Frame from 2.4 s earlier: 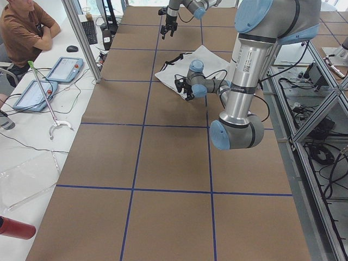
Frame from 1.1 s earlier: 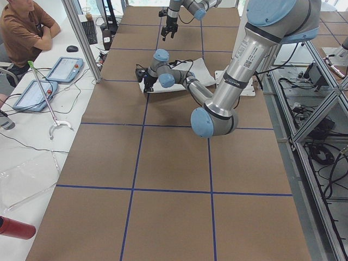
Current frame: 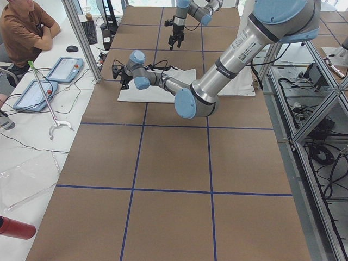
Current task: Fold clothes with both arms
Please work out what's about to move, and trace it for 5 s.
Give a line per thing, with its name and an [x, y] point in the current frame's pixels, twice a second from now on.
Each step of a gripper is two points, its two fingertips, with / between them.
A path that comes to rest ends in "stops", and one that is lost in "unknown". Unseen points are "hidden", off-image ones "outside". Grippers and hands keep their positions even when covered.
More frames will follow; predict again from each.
robot's left gripper: [122, 90]/[121, 84] [129, 90]/[129, 84] [130, 91]/[129, 84] [130, 90]/[130, 84] [130, 90]/[129, 83] [130, 90]/[129, 84] [130, 91]/[130, 84] [132, 91]/[131, 84] [150, 88]/[149, 81] [179, 94]/[176, 88] [189, 100]/[186, 95]
robot's right gripper: [171, 50]/[178, 48] [182, 65]/[189, 62] [187, 72]/[194, 68] [187, 74]/[194, 70] [187, 75]/[193, 71] [187, 75]/[193, 72] [188, 75]/[191, 74] [188, 73]/[189, 73] stops

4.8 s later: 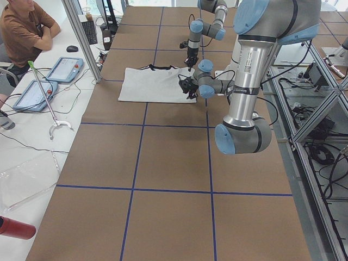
white T-shirt with black trim: [158, 85] [158, 85] [158, 85] [158, 85] [158, 85] [159, 84] [162, 83] [165, 83] [169, 82] stops
robot's left gripper: [187, 99]/[184, 93] [192, 100]/[188, 95] [196, 102]/[192, 97] [197, 102]/[194, 98] [197, 102]/[195, 100] [196, 100]/[196, 100] [202, 89]/[202, 89] [215, 78]/[215, 78] [206, 71]/[205, 71] [182, 75]/[182, 75] [166, 82]/[166, 81]
robot's right gripper: [189, 72]/[190, 71] [189, 72]/[190, 71] [189, 72]/[190, 71] [189, 72]/[190, 71] [189, 72]/[190, 71] [189, 71]/[190, 71] [193, 67]/[194, 66] [204, 58]/[204, 58] [195, 53]/[195, 53] [178, 56]/[178, 56] [165, 61]/[165, 60]

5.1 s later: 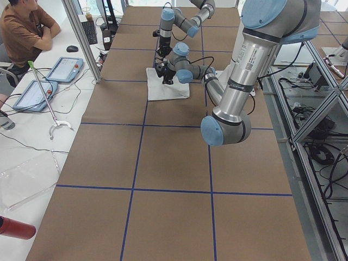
robot's left gripper: [164, 83]/[164, 83] [145, 92]/[144, 89] [132, 97]/[131, 90] [129, 108]/[132, 101] [134, 132]/[140, 123] [129, 149]/[137, 138] [128, 159]/[138, 143] [124, 161]/[133, 145] [127, 179]/[136, 161] stops
robot's right gripper: [163, 61]/[163, 61] [144, 64]/[150, 62] [135, 53]/[143, 49] [144, 31]/[148, 27] [159, 17]/[160, 12] [163, 10]/[164, 5] [167, 6]/[168, 1] [169, 6]/[170, 1] [172, 7]/[174, 2] stops

